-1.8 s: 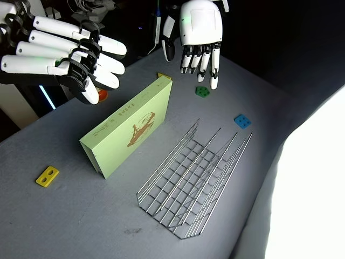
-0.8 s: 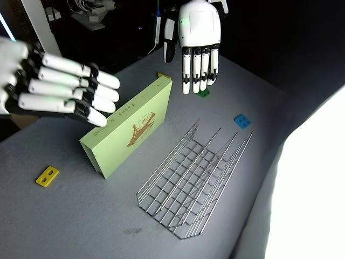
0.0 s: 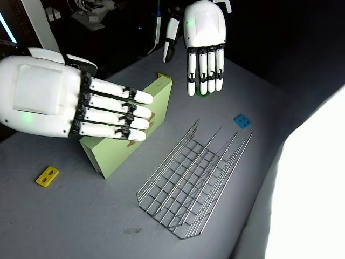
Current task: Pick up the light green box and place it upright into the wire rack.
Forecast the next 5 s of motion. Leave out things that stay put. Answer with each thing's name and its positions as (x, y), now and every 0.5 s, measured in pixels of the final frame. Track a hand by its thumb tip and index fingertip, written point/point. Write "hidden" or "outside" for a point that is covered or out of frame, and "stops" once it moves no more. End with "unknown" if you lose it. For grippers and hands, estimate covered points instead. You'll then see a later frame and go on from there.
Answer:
light green box: (129, 126) (129, 126) (129, 126) (129, 126) (129, 126) (128, 129) (130, 122) (138, 115) (152, 111) (166, 113) (170, 122)
left robot hand: (95, 72)/(151, 99) (113, 93)/(176, 105) (119, 101)/(175, 110) (120, 103)/(172, 109) (122, 104)/(169, 107) (123, 109)/(153, 114) (126, 101)/(154, 109) (134, 89)/(164, 99) (147, 77)/(180, 90) (161, 73)/(197, 84) (165, 85)/(202, 97)
right robot hand: (166, 62)/(191, 95) (170, 63)/(195, 96) (174, 65)/(196, 97) (174, 66)/(195, 97) (174, 66)/(195, 98) (174, 66)/(194, 98) (172, 66)/(191, 98) (171, 66)/(190, 98) (173, 66)/(192, 97) (179, 65)/(199, 97) (182, 66)/(206, 97)

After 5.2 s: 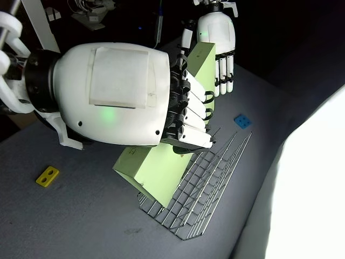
light green box: (171, 125) (172, 144) (159, 131) (167, 136) (174, 142) (180, 148) (180, 152) (180, 156) (179, 158) (179, 159) (187, 162)
left robot hand: (167, 91)/(203, 103) (168, 109)/(205, 119) (154, 95)/(192, 106) (163, 103)/(200, 114) (172, 112)/(208, 122) (179, 120)/(214, 129) (178, 127)/(211, 137) (178, 133)/(209, 144) (177, 136)/(207, 146) (177, 135)/(206, 146) (174, 138)/(215, 151)

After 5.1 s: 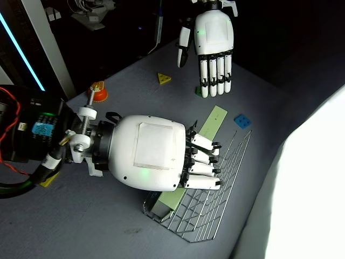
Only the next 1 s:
left robot hand: (174, 139)/(217, 152) (151, 127)/(204, 137) (98, 132)/(162, 145)

